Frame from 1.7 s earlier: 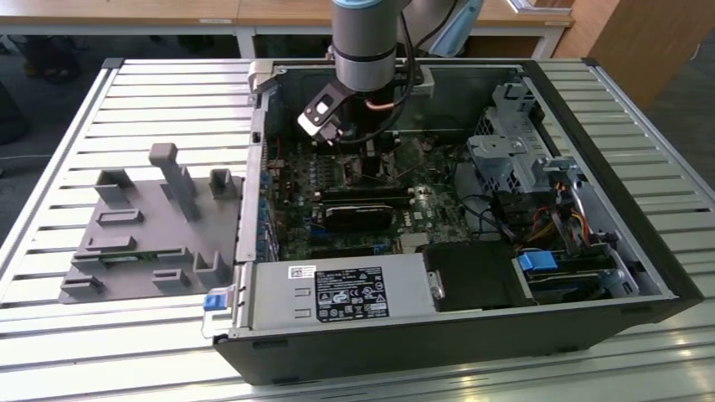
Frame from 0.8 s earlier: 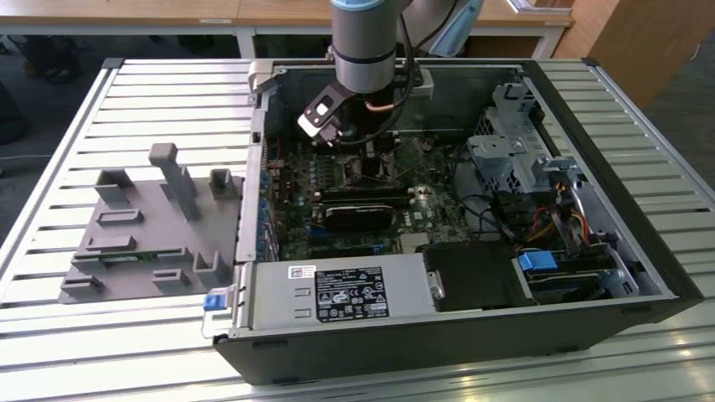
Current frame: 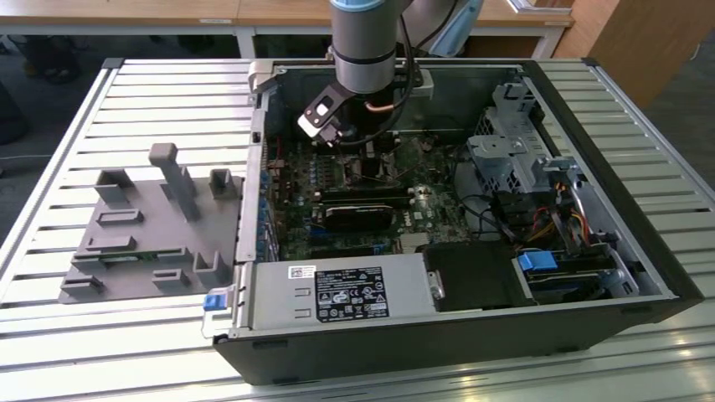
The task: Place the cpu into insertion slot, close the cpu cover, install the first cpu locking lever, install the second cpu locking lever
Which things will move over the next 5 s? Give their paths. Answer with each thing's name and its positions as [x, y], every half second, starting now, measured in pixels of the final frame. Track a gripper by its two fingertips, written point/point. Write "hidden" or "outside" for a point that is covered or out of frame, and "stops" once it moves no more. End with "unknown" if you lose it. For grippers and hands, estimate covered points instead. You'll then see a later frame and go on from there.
gripper: [369, 188]/[366, 169] [369, 188]/[366, 168] [369, 189]/[366, 167] [369, 187]/[366, 165] [369, 185]/[367, 162] [369, 182]/[367, 162] [370, 178]/[369, 166] [370, 172]/[369, 171] stops

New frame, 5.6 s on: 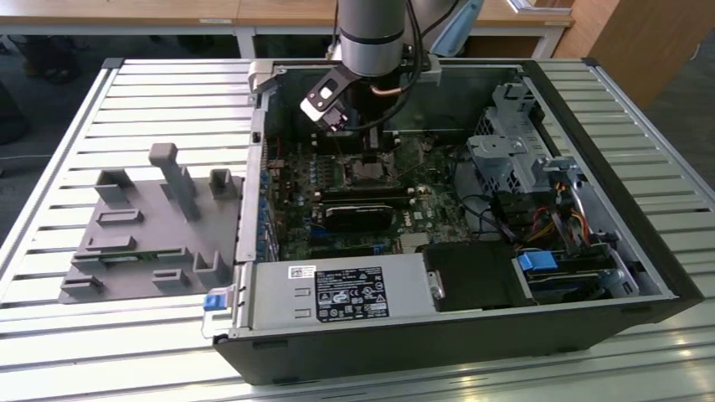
gripper: [370, 169]/[370, 169] [370, 168]/[370, 168] [370, 166]/[370, 165] [370, 163]/[370, 163] [370, 160]/[370, 160] [371, 156]/[371, 156] [371, 157]/[371, 157] [371, 159]/[371, 159] [375, 159]/[375, 159] stops

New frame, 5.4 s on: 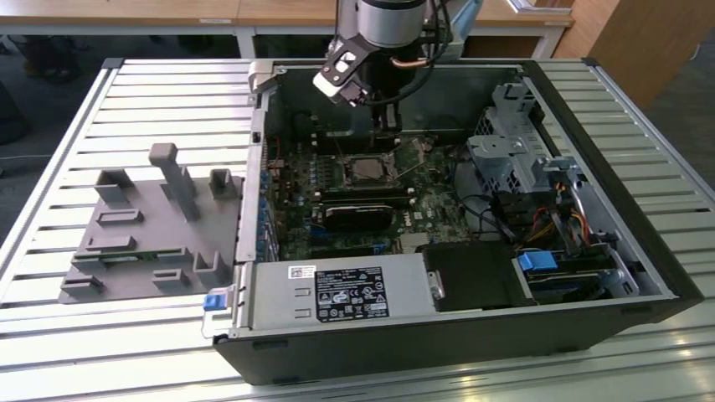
gripper: [379, 154]/[379, 154] [386, 154]/[386, 154] [390, 153]/[390, 153] [397, 153]/[397, 153] [401, 152]/[401, 152] [403, 152]/[403, 152] [407, 152]/[407, 151] [410, 152]/[410, 151] [414, 152]/[413, 151] stops

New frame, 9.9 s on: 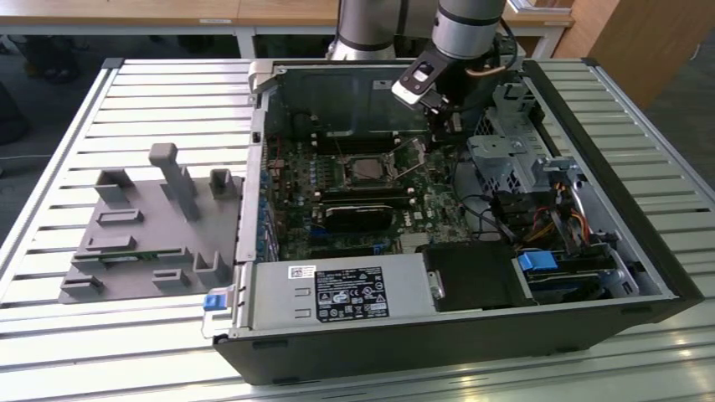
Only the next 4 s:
metal CPU socket cover: [407, 156] [407, 156] [405, 156] [403, 155] [401, 154] [398, 153] [395, 152] [392, 151] [385, 152]
gripper: [431, 155]/[431, 155] [431, 156]/[431, 155] [426, 156]/[426, 156] [422, 156]/[422, 156] [417, 156]/[417, 156] [412, 157]/[412, 156] [407, 157]/[407, 157] [402, 157]/[402, 157] [398, 157]/[398, 157]

